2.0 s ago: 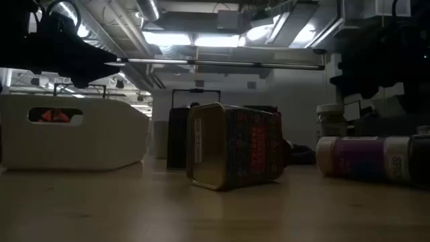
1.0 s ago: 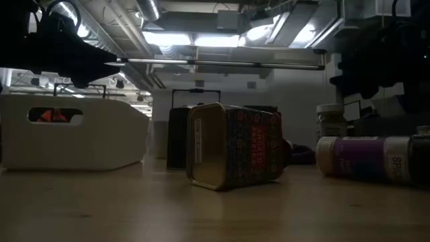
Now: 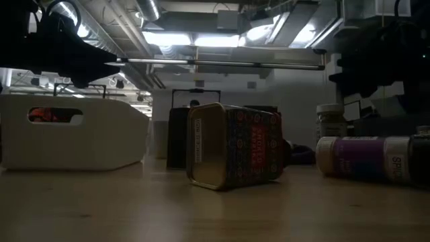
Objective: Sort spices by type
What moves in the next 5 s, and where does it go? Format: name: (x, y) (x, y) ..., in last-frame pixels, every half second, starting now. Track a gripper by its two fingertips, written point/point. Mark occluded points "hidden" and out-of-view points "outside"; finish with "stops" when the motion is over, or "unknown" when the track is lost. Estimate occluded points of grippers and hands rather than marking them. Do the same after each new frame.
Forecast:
robot's right gripper: (340, 60)/(333, 76) (340, 57)/(333, 73) (339, 42)/(333, 57) (335, 57)/(332, 61) (349, 78)/(340, 73) (367, 97)/(346, 93) (359, 116)/(334, 114) (356, 126)/(331, 125) (355, 132)/(327, 132) (356, 139)/(328, 140) (352, 147)/(329, 148)

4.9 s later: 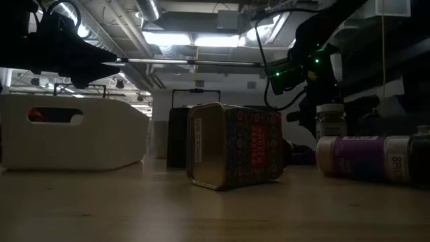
small dark box: hidden hidden hidden (300, 106) (226, 80) (209, 84) (205, 85) (201, 85) (200, 84) (199, 87) (192, 95)
robot's left gripper: (119, 71)/(117, 61) (119, 71)/(117, 61) (119, 70)/(117, 58) (120, 67)/(117, 54) (118, 34)/(116, 20) (150, 5)/outside (191, 51)/(194, 51) (197, 72)/(199, 70) (198, 83)/(199, 81) (196, 84)/(197, 83) (190, 90)/(191, 89)
robot's right gripper: (354, 147)/(327, 148) (343, 147)/(334, 147) (339, 140)/(332, 139) (300, 104)/(295, 102) (224, 72)/(224, 72) (209, 77)/(209, 77) (205, 81)/(205, 81) (200, 75)/(201, 76) (200, 74)/(200, 76) (200, 74)/(201, 76) (209, 81)/(213, 81)

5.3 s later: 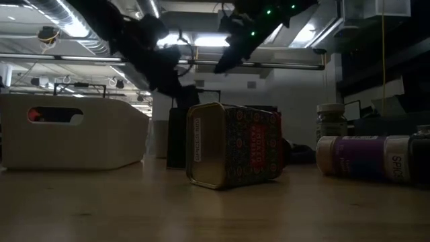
black rectangular spice tin: (183, 138) (183, 138) (183, 138) (183, 138) (183, 138) (183, 138) (183, 138) (183, 138) (183, 138) (187, 119) (190, 99)
robot's left gripper: (185, 102)/(187, 101) (179, 134)/(181, 134) (177, 136)/(182, 136) (179, 107)/(184, 106) (197, 69)/(200, 57) (198, 69)/(203, 53) (193, 106)/(202, 94) (186, 116)/(195, 106) (185, 140)/(194, 133) (191, 114)/(196, 108) (197, 73)/(201, 68)
robot's right gripper: (217, 68)/(221, 68) (220, 62)/(224, 63) (219, 61)/(223, 63) (233, 49)/(236, 51) (262, 43)/(263, 44) (265, 46)/(266, 48) stops

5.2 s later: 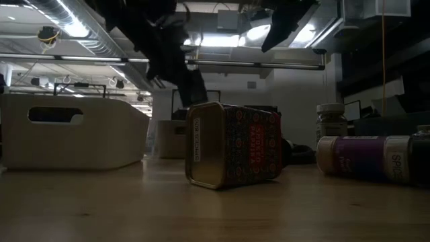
robot's left gripper: (189, 90)/(193, 87) (179, 121)/(183, 121) (176, 138)/(180, 139) (176, 138)/(180, 139) (176, 138)/(180, 139) (183, 135)/(187, 136) (183, 124)/(190, 124) (185, 94)/(191, 92) stops
robot's right gripper: (266, 45)/(266, 48) (265, 45)/(267, 49) (265, 45)/(267, 49) (265, 45)/(267, 49) (266, 44)/(268, 48) (266, 44)/(268, 48) (272, 46)/(274, 51) (301, 44)/(301, 55) (314, 33)/(316, 44) (335, 83)/(333, 88) (333, 101)/(332, 103)

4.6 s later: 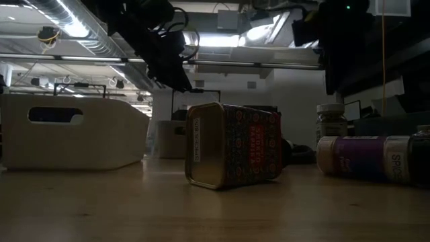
spice jar with white lid: (331, 134) (331, 134) (330, 134) (331, 131) (340, 116) (358, 81) (381, 56) (409, 93) (413, 129) (416, 131) (417, 132)
robot's right gripper: (336, 90)/(333, 94) (333, 101)/(332, 103) (334, 112)/(332, 112) (330, 117)/(329, 117) (340, 88)/(338, 94) (348, 48)/(345, 57) (388, 27)/(387, 36) (422, 75)/(424, 74) (419, 112)/(421, 110) outside outside

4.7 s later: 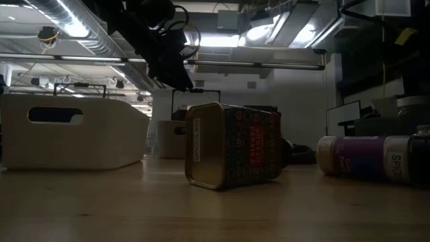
robot's left gripper: (186, 91)/(192, 89) (186, 91)/(192, 89) (187, 90)/(193, 88) (187, 90)/(193, 88) (187, 90)/(193, 88) (186, 91)/(192, 88) (186, 91)/(192, 88) (186, 91)/(192, 88) (199, 79)/(204, 75) (204, 73)/(209, 68) (202, 76)/(206, 72)
robot's right gripper: outside (425, 41)/(421, 50) (344, 23)/(345, 29) (301, 52)/(298, 53) (291, 109)/(284, 106) (290, 136)/(281, 134) (293, 152)/(283, 150) (296, 144)/(289, 143) (289, 110)/(285, 111) (281, 105)/(281, 106) (275, 106)/(279, 107)

